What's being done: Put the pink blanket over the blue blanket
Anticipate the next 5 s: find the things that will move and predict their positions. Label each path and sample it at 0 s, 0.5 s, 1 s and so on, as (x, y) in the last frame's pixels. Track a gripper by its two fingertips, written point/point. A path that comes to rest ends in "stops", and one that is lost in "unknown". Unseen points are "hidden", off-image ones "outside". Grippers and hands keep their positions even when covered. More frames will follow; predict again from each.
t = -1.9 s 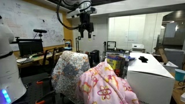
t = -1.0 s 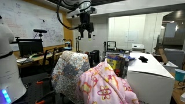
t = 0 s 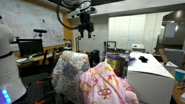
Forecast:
gripper: (90, 38)/(83, 38) (90, 39)/(83, 38) (90, 45)/(83, 44) (92, 49)/(85, 48) (93, 54)/(85, 52) (97, 58)/(88, 56) (103, 61)/(94, 60) (109, 64)/(99, 63) (110, 67)/(100, 66) (111, 69)/(101, 67) (108, 70)/(102, 69)

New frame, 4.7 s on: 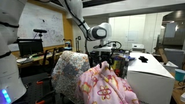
pink patterned blanket: (104, 86) (104, 86) (104, 86) (104, 85) (103, 84) (103, 83) (103, 81) (102, 79) (102, 76) (102, 73) (102, 70)
gripper: (110, 69)/(101, 68) (107, 70)/(104, 69) (105, 68)/(104, 68) (102, 58)/(101, 58) (100, 52)/(100, 52) (98, 47)/(97, 47) (96, 40)/(96, 40) (97, 34)/(97, 34) (95, 25)/(95, 25) (95, 18)/(95, 18) (93, 12)/(93, 12)

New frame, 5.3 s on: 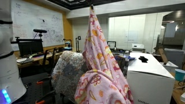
pink patterned blanket: (102, 70) (103, 71) (103, 74) (103, 74) (102, 76) (101, 78) (100, 79) (99, 80) stops
gripper: (92, 9)/(92, 9) (100, 9)/(100, 9) (104, 14)/(104, 14) (101, 17)/(101, 17) (96, 18)/(96, 18) (87, 27)/(86, 27) (76, 37)/(76, 37) (70, 46)/(69, 46) (66, 50)/(66, 50) (65, 51)/(65, 51) (67, 51)/(67, 51)

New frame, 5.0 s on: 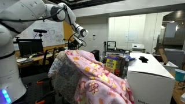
gripper: (67, 51)/(67, 51) (68, 51)/(68, 51) (72, 53)/(69, 50) (75, 53)/(70, 49) (80, 51)/(75, 48) (87, 47)/(81, 46) (97, 47)/(91, 46) (107, 49)/(101, 48) (112, 49)/(107, 48) (112, 48)/(107, 47) (107, 51)/(107, 50)

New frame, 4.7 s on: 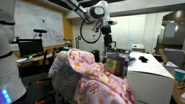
gripper: (111, 48)/(107, 47) (105, 53)/(107, 52) (105, 58)/(109, 56) (103, 66)/(108, 64) (98, 69)/(104, 67) (96, 73)/(103, 72) (96, 77)/(102, 75) (97, 81)/(102, 77) (98, 87)/(102, 82) (100, 87)/(102, 83) (99, 82)/(100, 81)

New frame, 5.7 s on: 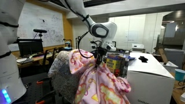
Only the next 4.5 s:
pink patterned blanket: (97, 79) (96, 76) (96, 71) (94, 67) (91, 63) (88, 62) (85, 64) (82, 66) (77, 68) (69, 70)
blue-grey floral patchwork blanket: (69, 75) (69, 75) (69, 75) (69, 75) (69, 75) (69, 75) (68, 75) (67, 75) (64, 76) (54, 75)
gripper: (96, 68)/(96, 67) (94, 56)/(94, 55) (92, 46)/(92, 46) (90, 40)/(89, 39) (87, 37)/(86, 36) (84, 35)/(83, 35) (79, 36)/(79, 36) (72, 42)/(72, 42) (67, 46)/(67, 46) (70, 51)/(69, 50)

